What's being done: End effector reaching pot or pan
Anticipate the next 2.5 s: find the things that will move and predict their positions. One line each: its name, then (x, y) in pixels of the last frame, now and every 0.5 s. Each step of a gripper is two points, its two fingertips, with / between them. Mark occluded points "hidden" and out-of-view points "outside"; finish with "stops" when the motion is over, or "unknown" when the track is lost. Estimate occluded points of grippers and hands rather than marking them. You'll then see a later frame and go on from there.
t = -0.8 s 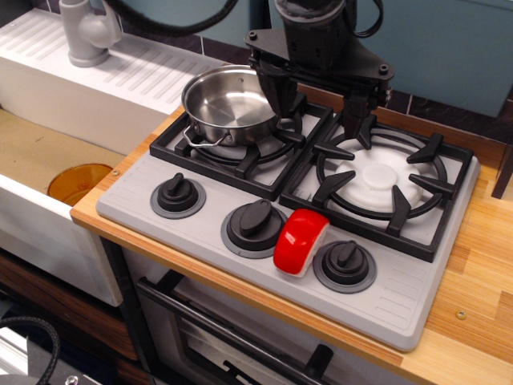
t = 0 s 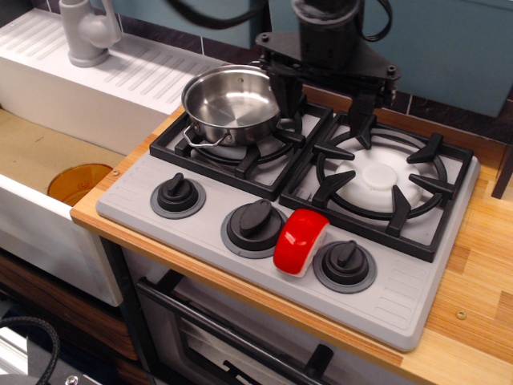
black gripper: (289, 117)/(355, 136) (268, 103)/(328, 127) (239, 102)/(292, 127) (249, 110)/(300, 135) (259, 118)/(308, 143) (267, 125)/(315, 149)

